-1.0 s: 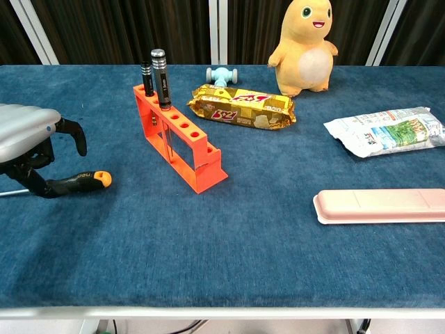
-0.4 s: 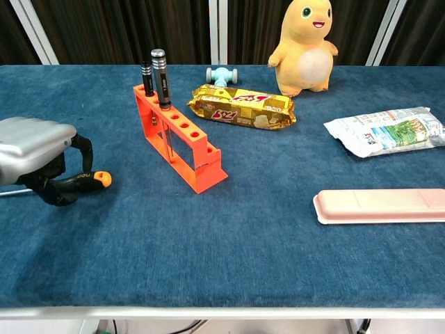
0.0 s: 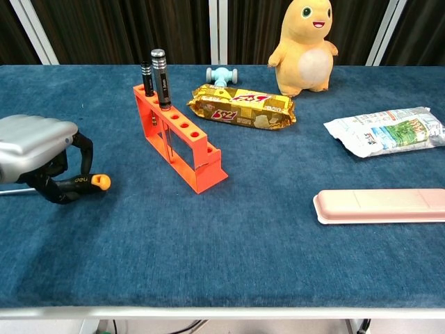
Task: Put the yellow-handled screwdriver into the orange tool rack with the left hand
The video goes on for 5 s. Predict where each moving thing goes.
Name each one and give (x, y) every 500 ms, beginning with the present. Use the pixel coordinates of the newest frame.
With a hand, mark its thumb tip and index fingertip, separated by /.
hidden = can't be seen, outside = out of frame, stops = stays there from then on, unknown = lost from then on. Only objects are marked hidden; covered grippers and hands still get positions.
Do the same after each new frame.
black and yellow screwdriver: (63, 186) (44, 147) (22, 90) (48, 41) (130, 28) (147, 26) (160, 33) (165, 44) (169, 67) (175, 90) (182, 102)
five-fingered robot hand: (75, 198)/(85, 175) (48, 158)/(50, 122) (19, 84)/(9, 60) (39, 12)/(30, 0) (119, 0)/(111, 0) (144, 0)/(134, 0) (160, 2)/(147, 0) (167, 17)/(153, 6) (173, 56)/(158, 30) (183, 85)/(171, 56) (190, 96)/(180, 69)

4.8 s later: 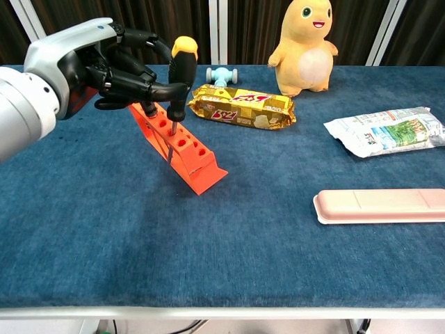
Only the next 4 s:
black and yellow screwdriver: (179, 97) (186, 107) (189, 114) (185, 114) (179, 113) (183, 111) stops
orange tool rack: (177, 143) (181, 145) (184, 147) stops
five-fingered robot hand: (186, 90)/(175, 63) (194, 103)/(185, 76) (198, 111)/(190, 86) (196, 117)/(188, 85) (194, 121)/(196, 85) (199, 125)/(205, 87) (191, 111)/(198, 71) (82, 73)/(90, 27) outside

